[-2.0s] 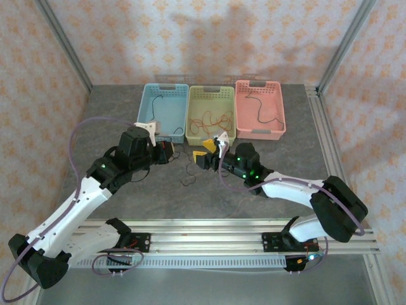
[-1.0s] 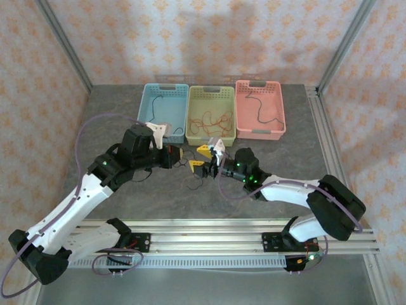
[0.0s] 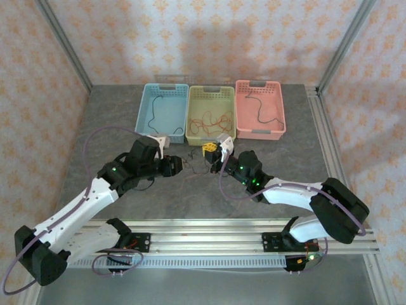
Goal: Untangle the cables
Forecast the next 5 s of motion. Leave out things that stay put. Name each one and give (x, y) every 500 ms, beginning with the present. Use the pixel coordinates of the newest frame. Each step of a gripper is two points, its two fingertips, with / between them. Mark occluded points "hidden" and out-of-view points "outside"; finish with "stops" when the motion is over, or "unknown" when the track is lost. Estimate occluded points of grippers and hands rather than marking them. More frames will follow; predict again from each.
thin black cable: (195, 161) (198, 161) (200, 160) (202, 160) (202, 159) (200, 156) (198, 155) (199, 159) (202, 152) (198, 136) (176, 115)
robot's left gripper: (174, 164)/(182, 163) (181, 162)/(189, 161) (187, 163)/(197, 164) (192, 159)/(202, 161) (195, 159)/(199, 160) (193, 160)/(193, 160) (190, 159)/(190, 159) (188, 162)/(188, 162) (186, 155)/(186, 155) (161, 152)/(179, 152) (135, 161)/(151, 154)
robot's right gripper: (204, 146)/(204, 146) (204, 146)/(204, 146) (203, 147)/(203, 147) (203, 147)/(203, 147) (204, 147)/(204, 147) (208, 143)/(208, 143) (216, 140)/(216, 140) (217, 138)/(217, 138) (217, 138)/(217, 138) (203, 107)/(203, 107) (176, 88)/(176, 88)

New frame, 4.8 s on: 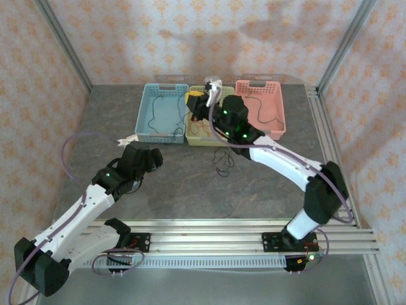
thin black cable: (180, 121) (169, 104) (164, 111) (160, 118) (156, 123) stops
thin black cable: (223, 163) (223, 163) (223, 163) (223, 163) (223, 163) (223, 163) (220, 161) (215, 153) (211, 143) (199, 121) (181, 90)
robot's left gripper: (139, 159)/(156, 154) (132, 161)/(148, 153) (132, 162)/(148, 154) (133, 162)/(149, 154) (134, 161)/(150, 154) (134, 162)/(150, 154) (134, 162)/(150, 154) (148, 159)/(162, 154) (170, 162)/(184, 161) (165, 160)/(181, 159) (144, 159)/(162, 155)
robot's right gripper: (187, 94)/(187, 94) (164, 81)/(164, 81) (161, 99)/(171, 97) (205, 132)/(214, 129) (216, 162)/(223, 155) (219, 172)/(225, 164) (219, 155)/(219, 155) (217, 135)/(218, 135) (213, 128)/(213, 128) (203, 105)/(203, 105) (187, 59)/(187, 59)

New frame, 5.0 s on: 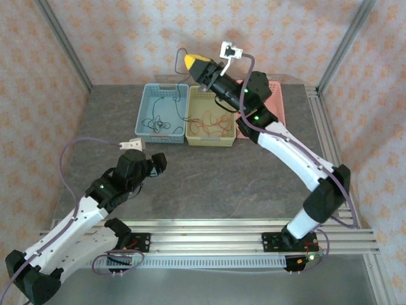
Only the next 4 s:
thin black cable: (181, 90) (170, 85) (169, 101) (169, 111) stops
robot's left gripper: (144, 159)/(162, 156) (132, 163)/(150, 158) (132, 164)/(150, 158) (131, 163)/(149, 158) (113, 151)/(133, 142) (113, 149)/(132, 145) (122, 146)/(140, 144) (122, 141)/(144, 139) (123, 141)/(145, 139)
robot's right gripper: (187, 58)/(187, 58) (166, 51)/(166, 51) (163, 76)/(164, 76) (169, 96)/(175, 96) (221, 105)/(234, 104) (279, 142)/(293, 146) (285, 146)/(299, 151) (283, 135)/(304, 144) (279, 136)/(300, 144)

